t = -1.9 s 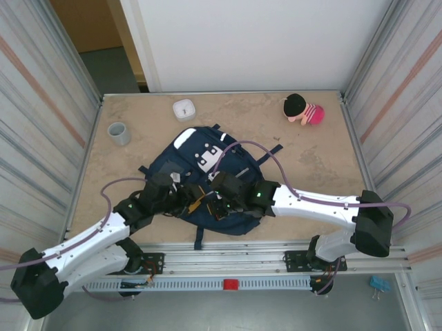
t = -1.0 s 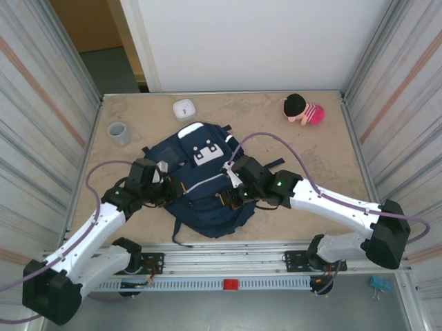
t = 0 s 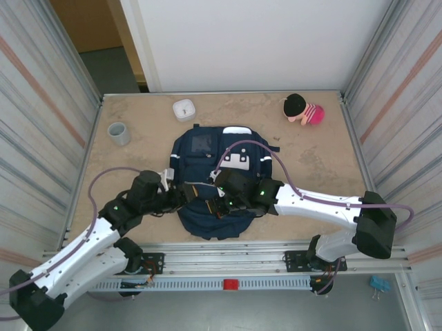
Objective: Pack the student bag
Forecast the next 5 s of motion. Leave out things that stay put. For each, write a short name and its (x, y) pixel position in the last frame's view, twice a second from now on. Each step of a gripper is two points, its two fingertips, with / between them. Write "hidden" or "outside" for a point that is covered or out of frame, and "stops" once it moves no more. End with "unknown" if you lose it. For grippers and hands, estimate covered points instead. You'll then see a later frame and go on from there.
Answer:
navy blue backpack: (220, 179) (222, 176) (215, 175) (212, 174) (212, 174) (212, 174) (212, 175) (212, 176) stops
robot's left gripper: (184, 194)/(192, 188) (193, 188)/(193, 188) (175, 184)/(176, 183) (179, 173)/(192, 178) (204, 177)/(208, 195) (212, 185)/(212, 190) (208, 183)/(208, 183) (207, 175)/(210, 191) (218, 184)/(219, 189) stops
robot's right gripper: (213, 205)/(213, 205) (215, 204)/(216, 204) (239, 198)/(239, 198) (235, 199)/(235, 199) (235, 199)/(235, 199) (234, 199)/(235, 198) (240, 193)/(240, 193) (243, 192)/(244, 192) (243, 193)/(243, 193) (238, 195)/(241, 194) (244, 189)/(244, 188)

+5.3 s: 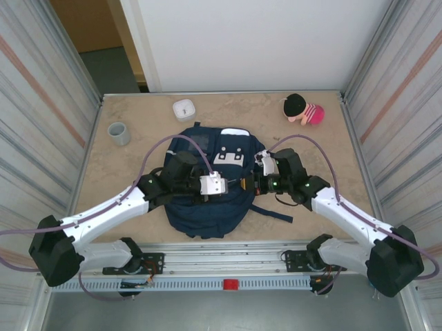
navy blue backpack: (213, 179) (214, 179) (215, 179) (215, 179) (215, 179) (215, 178) (215, 178) (219, 172) (225, 166) (229, 163) (229, 163)
robot's left gripper: (218, 182)/(218, 184) (216, 182)/(216, 183) (215, 185)/(218, 201) (230, 188)/(232, 195) (227, 192)/(227, 192) (209, 179)/(218, 197) (153, 164)/(176, 164) (168, 196)/(177, 194) (186, 182)/(197, 181) (136, 147)/(165, 145) (116, 176)/(142, 173)
robot's right gripper: (246, 183)/(246, 183) (246, 182)/(247, 181) (251, 191)/(252, 191) (248, 192)/(249, 192) (252, 188)/(252, 188) (252, 173)/(267, 173) (240, 176)/(261, 176) (242, 194)/(257, 196) (257, 180)/(273, 184) (278, 141)/(304, 142) (288, 160)/(312, 161)

